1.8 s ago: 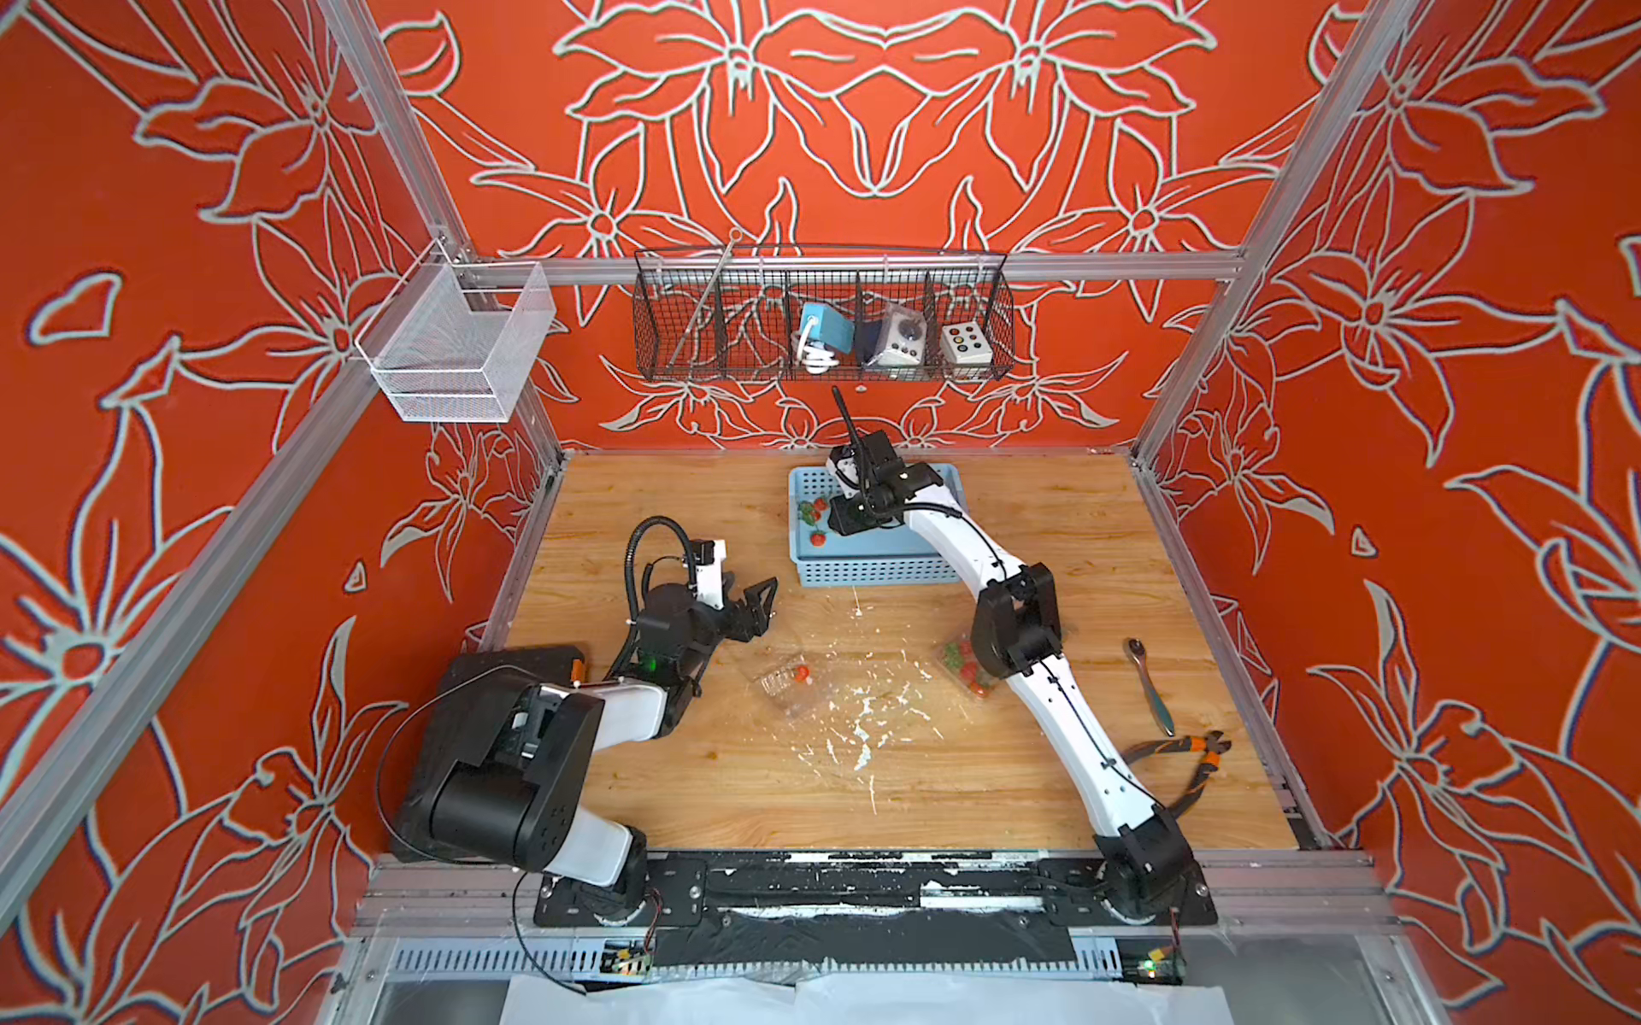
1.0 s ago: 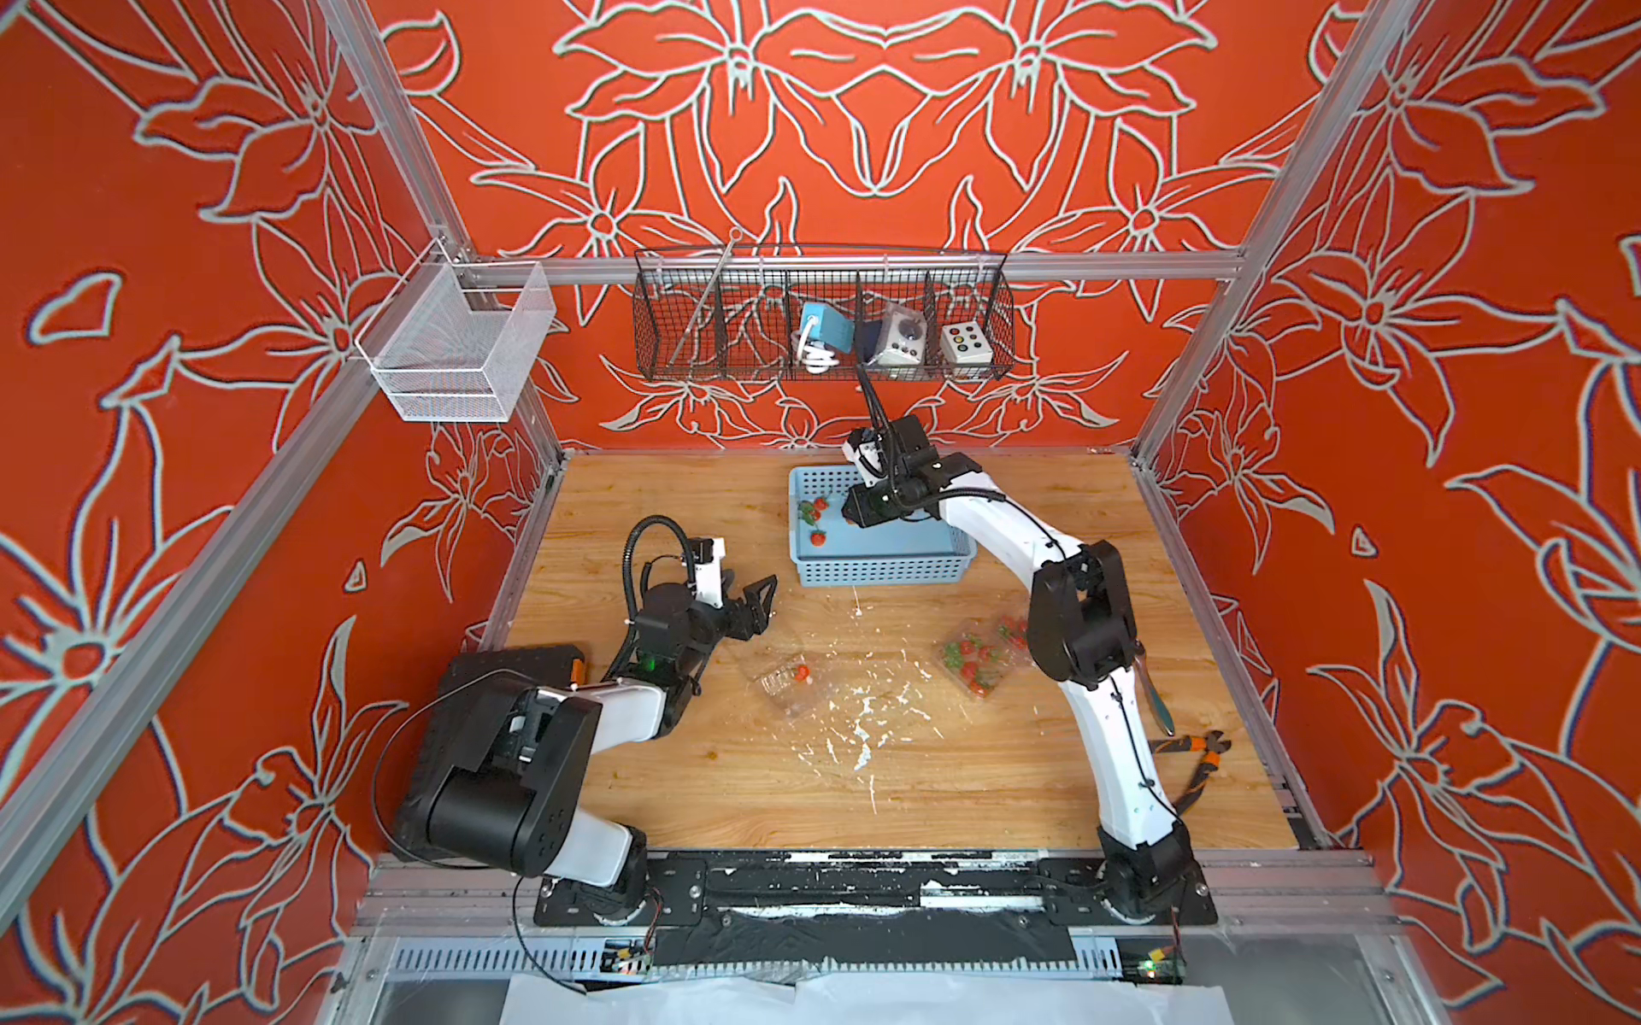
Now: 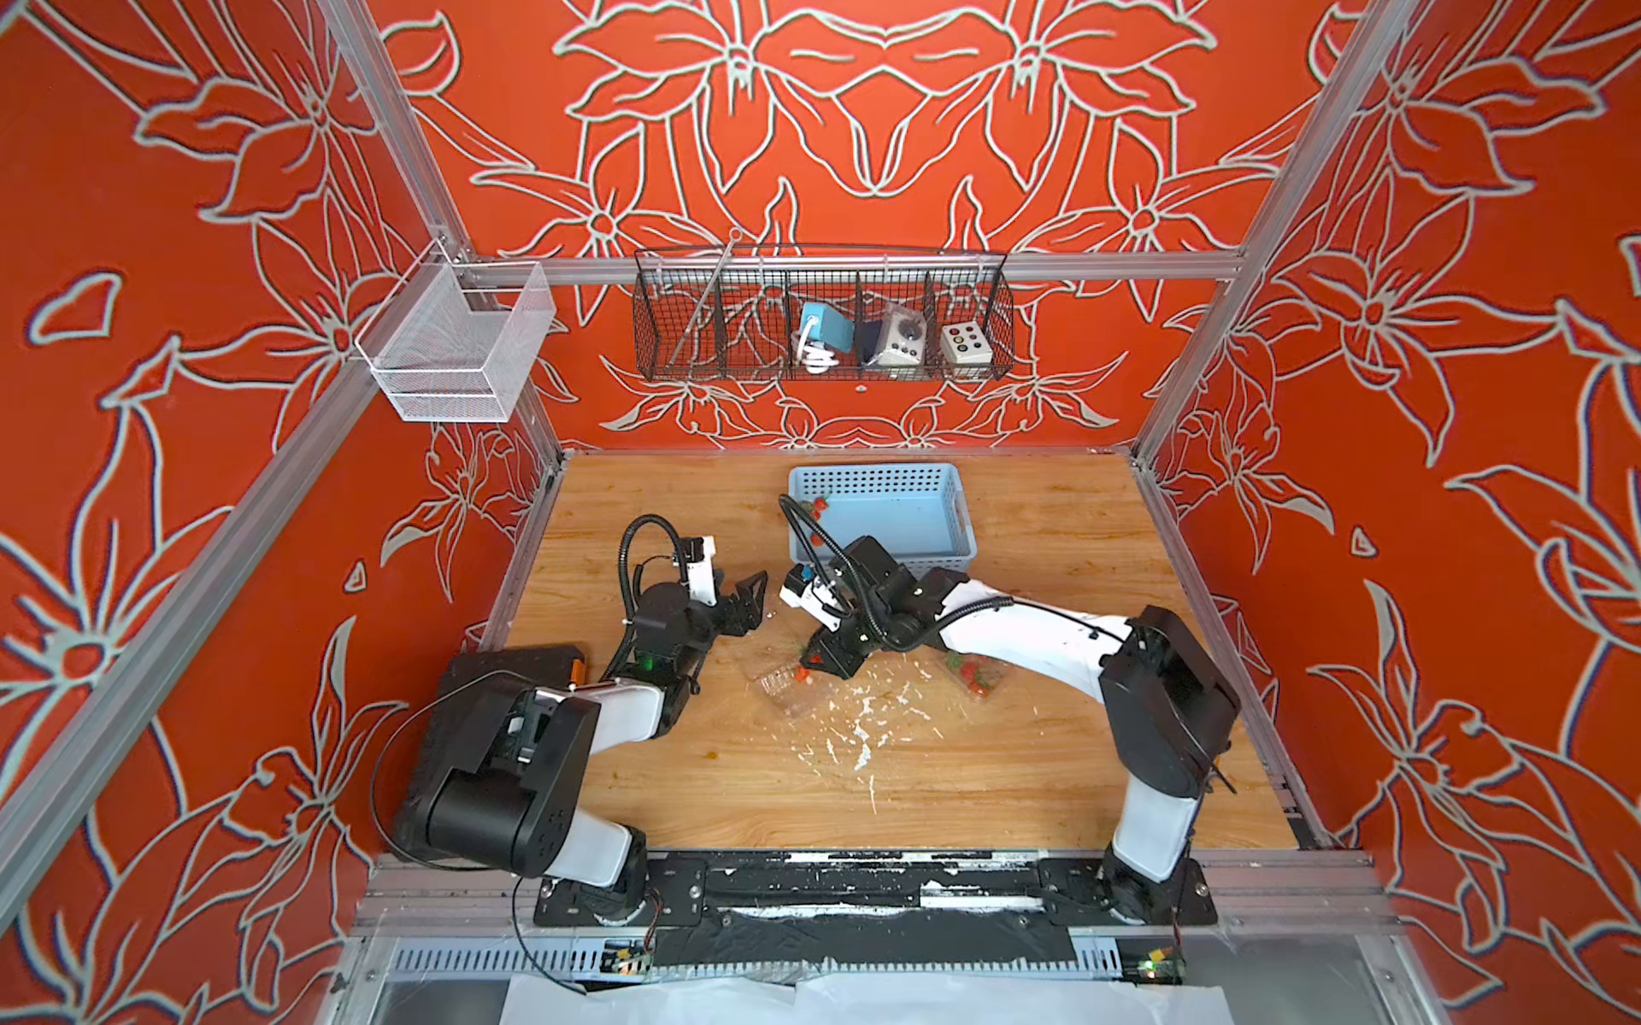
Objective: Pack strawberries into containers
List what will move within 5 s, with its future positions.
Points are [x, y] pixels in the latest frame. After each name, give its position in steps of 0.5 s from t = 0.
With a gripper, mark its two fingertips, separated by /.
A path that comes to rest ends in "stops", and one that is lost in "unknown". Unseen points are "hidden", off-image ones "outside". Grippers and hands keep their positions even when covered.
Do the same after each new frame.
strawberry: [803, 671] [779, 689] stops
strawberry: [818, 538] [818, 538] [818, 538] [818, 538] [818, 538] [818, 538] [818, 538] hidden hidden [795, 682] [792, 683]
robot's right gripper: [800, 667]/[807, 659] [800, 674]/[812, 661] [839, 535]/[856, 528] [821, 522]/[841, 515] [810, 538]/[832, 531] [804, 538]/[825, 531] [814, 539]/[826, 535] [836, 528]/[847, 525] [839, 560]/[849, 555] [803, 661]/[812, 651] [809, 645]/[822, 631]

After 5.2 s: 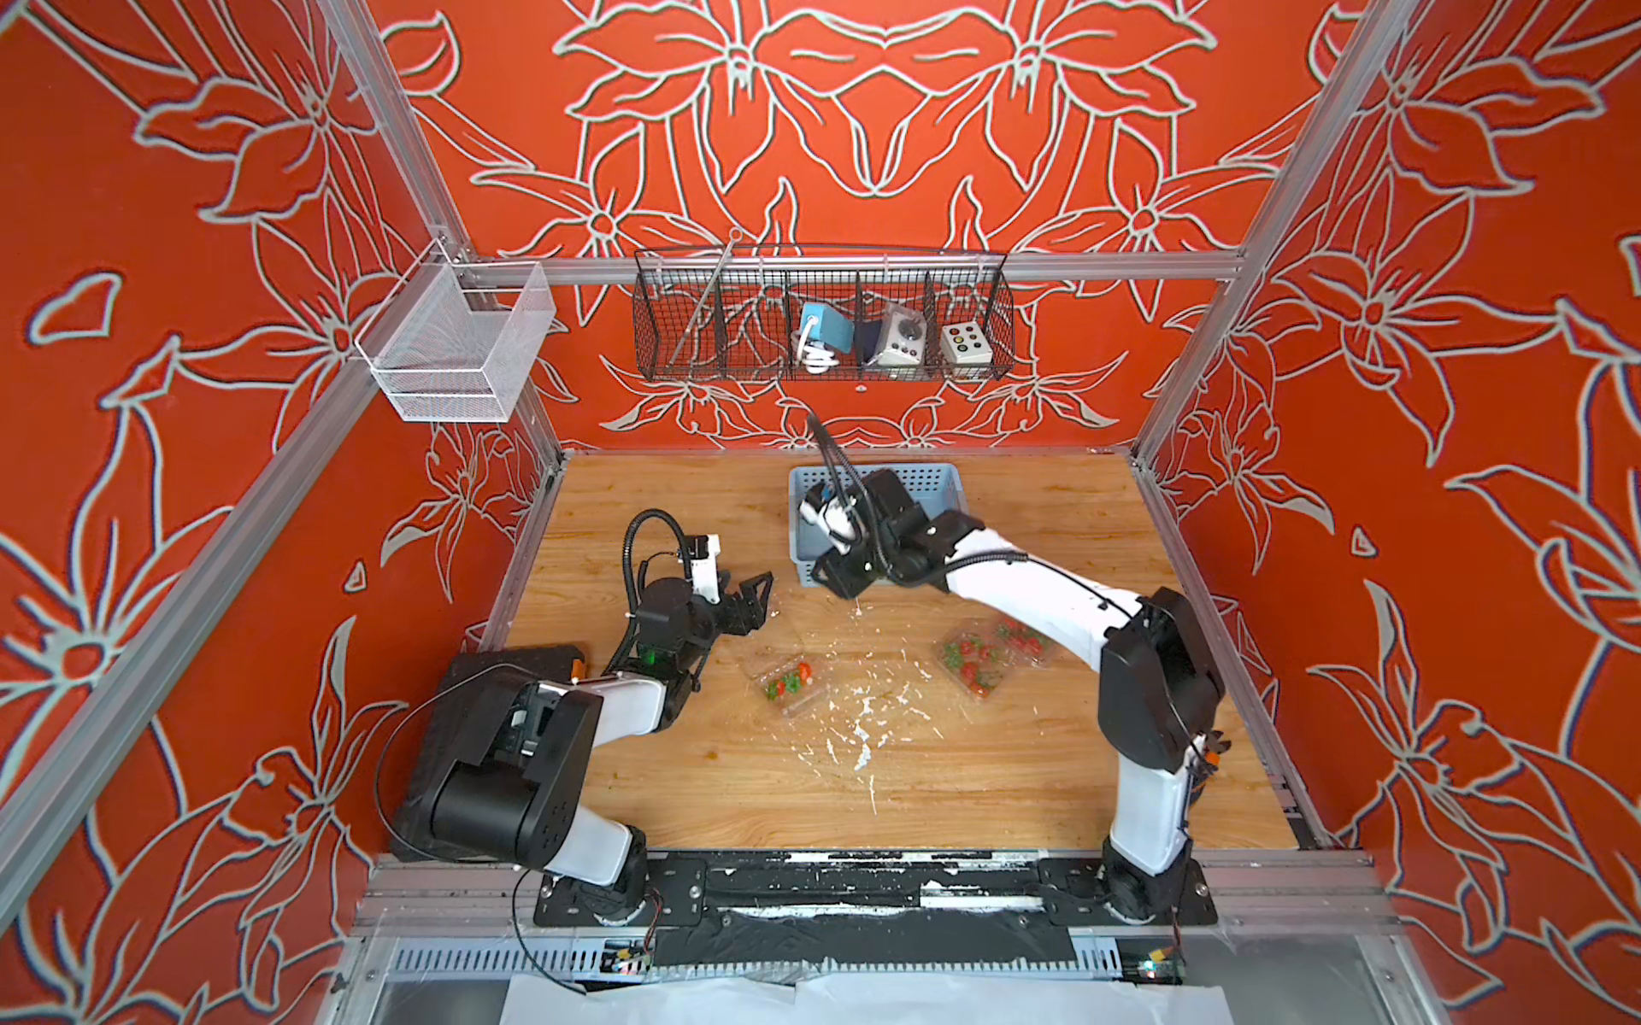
strawberry: hidden [820, 505] [820, 505] [820, 505] [820, 498] [820, 492] [820, 487] [827, 494] [838, 502] [837, 550] [824, 636]
robot's right gripper: [811, 578]/[829, 565] [832, 506]/[850, 502] [813, 491]/[828, 491] [818, 489]/[832, 490] [825, 490]/[837, 493] [820, 479]/[829, 481] [824, 475]/[826, 476] [829, 490]/[829, 490] [838, 499]/[838, 499] [836, 521]/[836, 521] [820, 637]/[821, 637]

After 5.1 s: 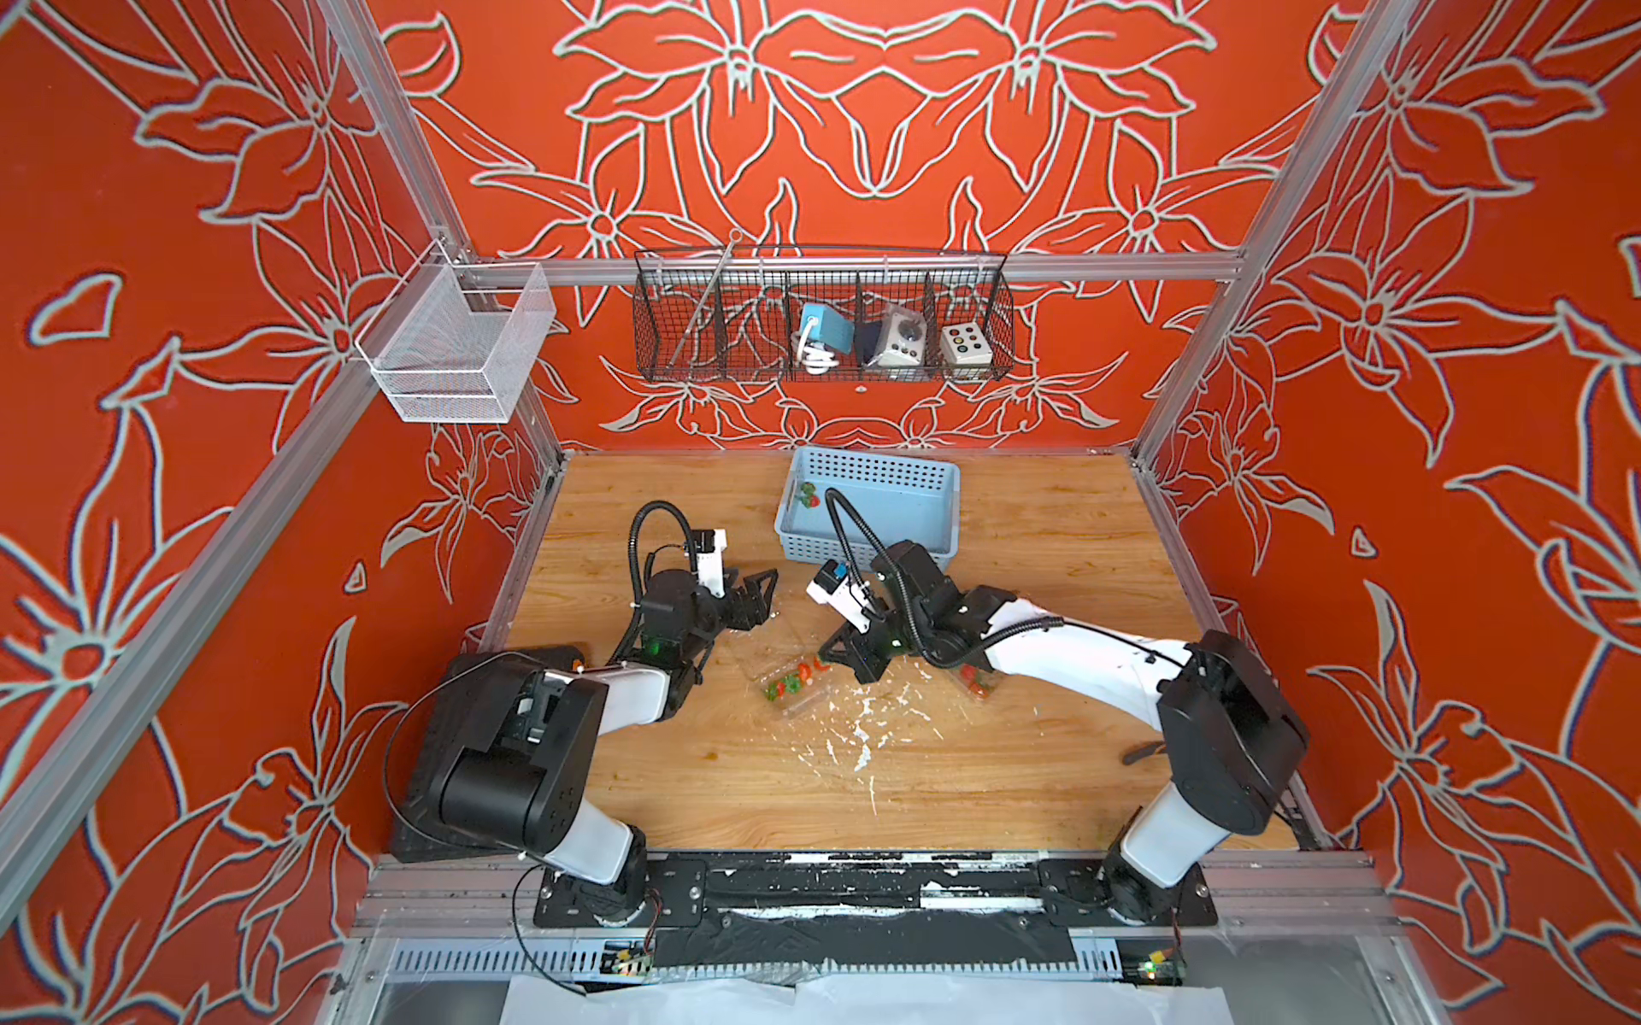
blue plastic basket: [869, 510] [869, 510] [869, 510] [869, 510] [869, 510] [869, 510] [872, 512] [878, 521] [886, 535] stops
robot's left gripper: [739, 565]/[775, 571] [738, 566]/[774, 572] [738, 568]/[774, 573] [742, 570]/[777, 576] [746, 572]/[780, 579] [750, 571]/[784, 579] [753, 532]/[786, 538] [772, 508]/[800, 512] [790, 525]/[817, 530] stops
robot's right gripper: [819, 657]/[819, 657] [822, 686]/[822, 686] [819, 686]/[827, 675] [815, 532]/[828, 525] [811, 492]/[831, 485] [808, 499]/[836, 493] [808, 513]/[836, 511] [836, 556]/[865, 553] [836, 544]/[865, 537] [826, 549]/[850, 537] [808, 549]/[830, 532]

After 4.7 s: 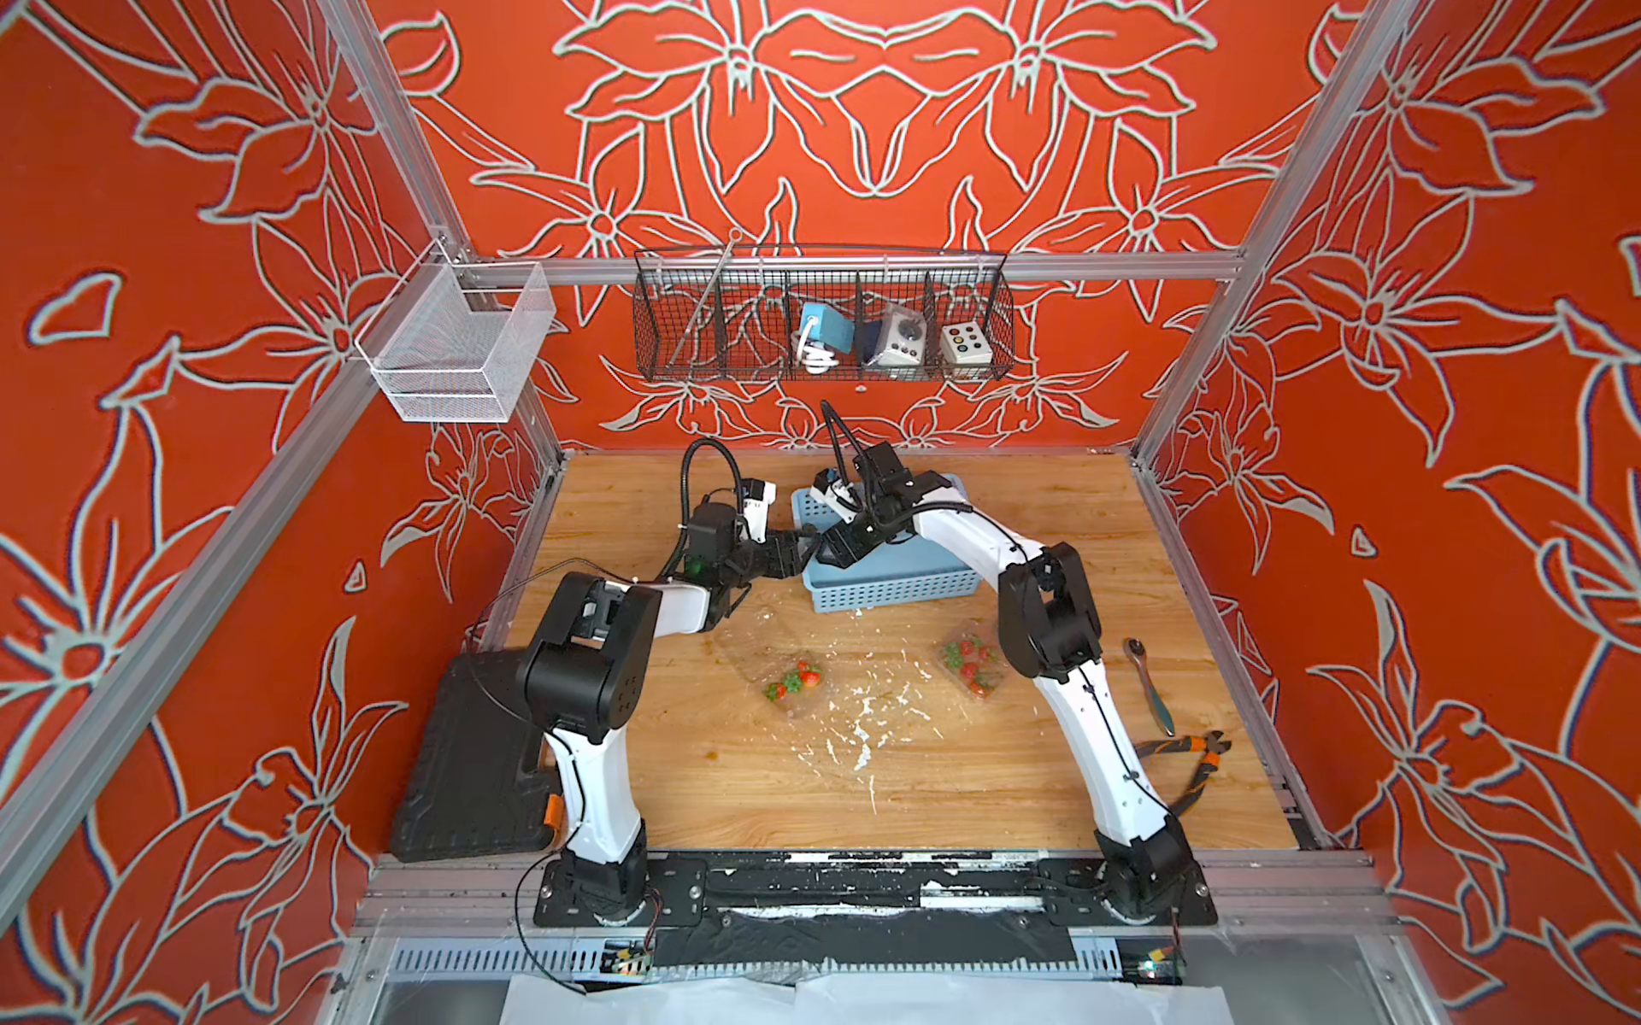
robot's left gripper: [795, 532]/[820, 537] [783, 545]/[808, 549] [761, 540]/[787, 543] [751, 542]/[778, 546] stops
robot's right gripper: [816, 557]/[839, 543] [806, 545]/[828, 529] [812, 542]/[825, 533] [831, 539]/[832, 538] [826, 525]/[838, 520] [818, 517]/[831, 514] [817, 514]/[829, 512] [820, 520]/[832, 518] stops

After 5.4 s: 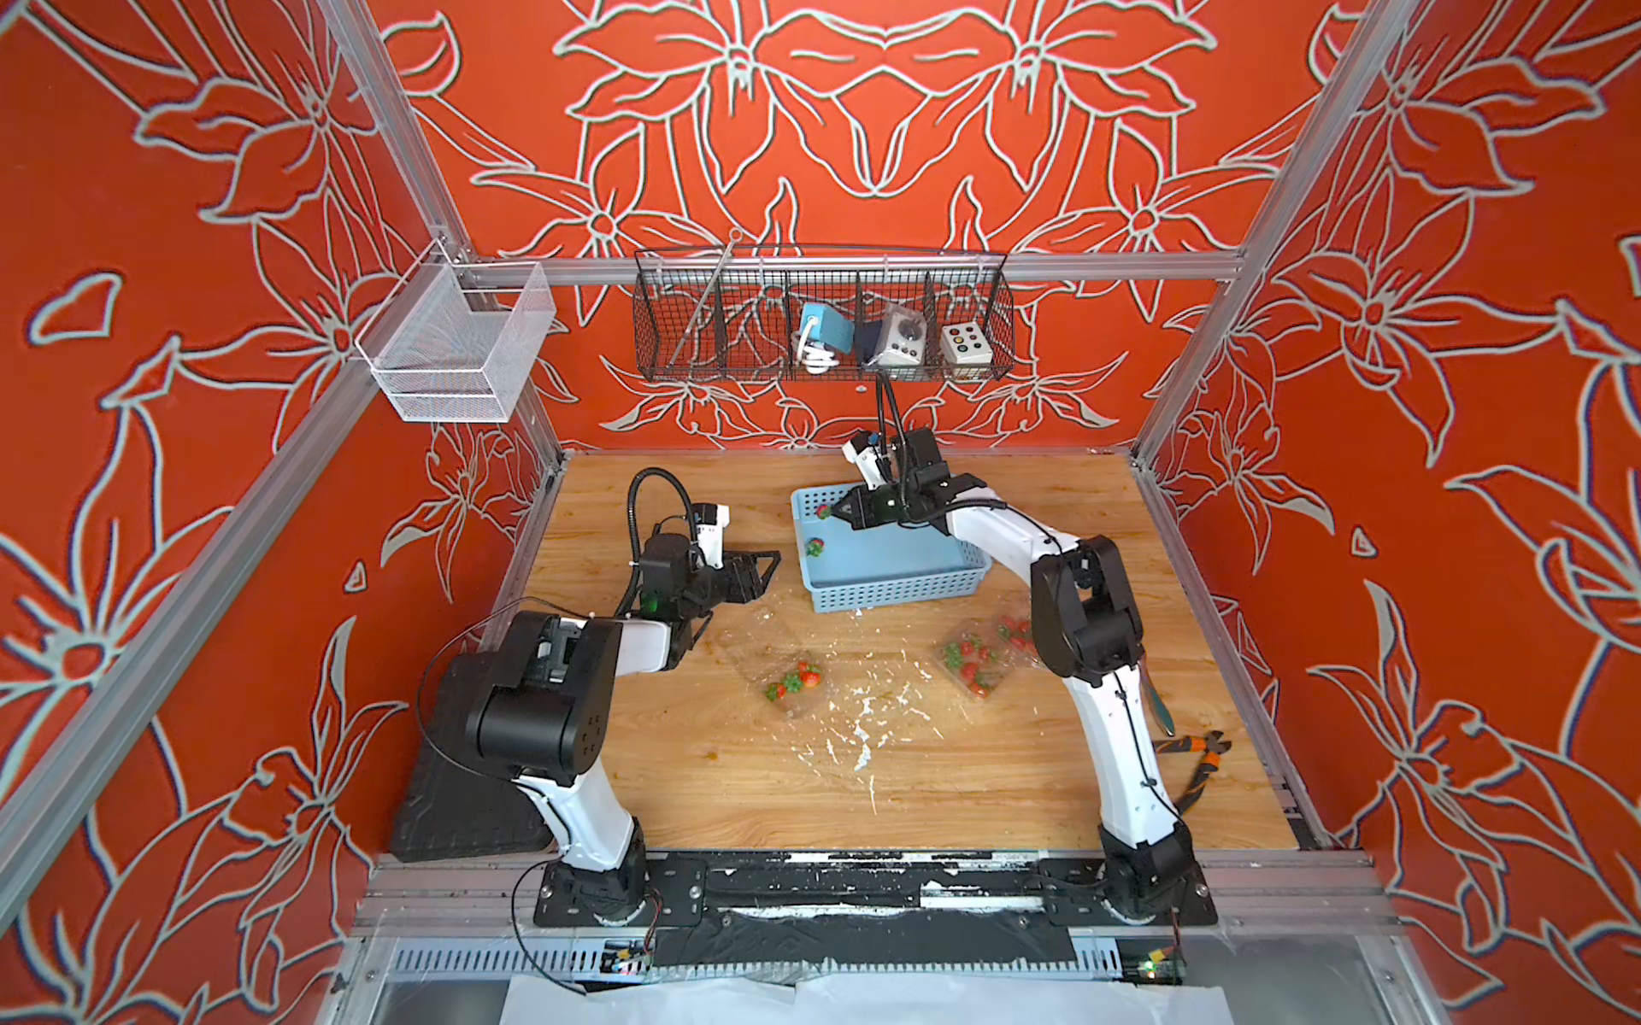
strawberry: [823, 512] [831, 561] [823, 666] [828, 692] stops
robot's right gripper: [830, 512]/[830, 512] [838, 564]/[838, 563] [828, 669]/[828, 669] [835, 701]/[839, 694] [828, 644]/[839, 633] [831, 542]/[848, 535] [809, 540]/[827, 533] [810, 544]/[827, 538] [822, 542]/[831, 539] [839, 536]/[848, 533] [849, 534]/[857, 530]

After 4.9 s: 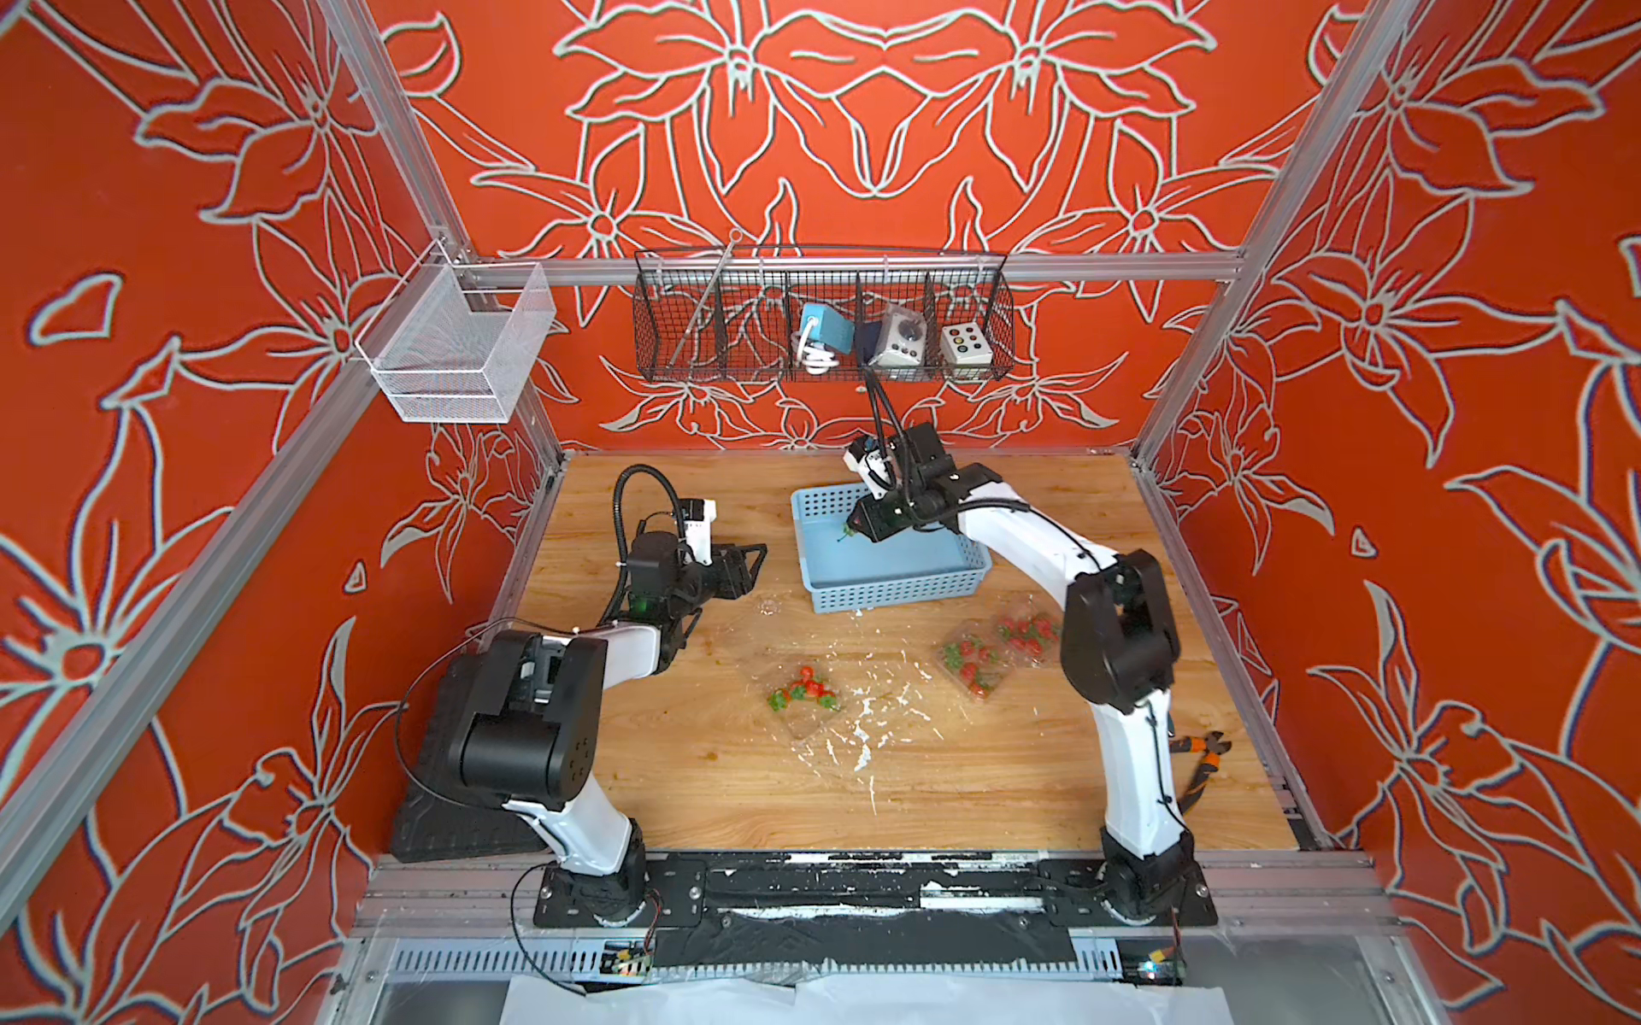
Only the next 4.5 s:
strawberry: [846, 530] [836, 664] [810, 715] [810, 712] [810, 710] [810, 710] [810, 710] [810, 710] hidden hidden
robot's left gripper: [736, 542]/[764, 546] [720, 551]/[750, 551] [713, 581]/[743, 580] [721, 589]/[749, 589] [728, 596]/[756, 595] [738, 612]/[766, 612] [756, 606]/[785, 613] [782, 631]/[812, 645] [794, 666]/[824, 683] [796, 697]/[825, 715]
robot's right gripper: [844, 523]/[853, 520] [835, 658]/[842, 651] [808, 715]/[814, 706] [806, 713]/[820, 695] [835, 688]/[852, 672] [843, 694]/[861, 679] [853, 696]/[871, 681] [876, 675]/[894, 668] stops

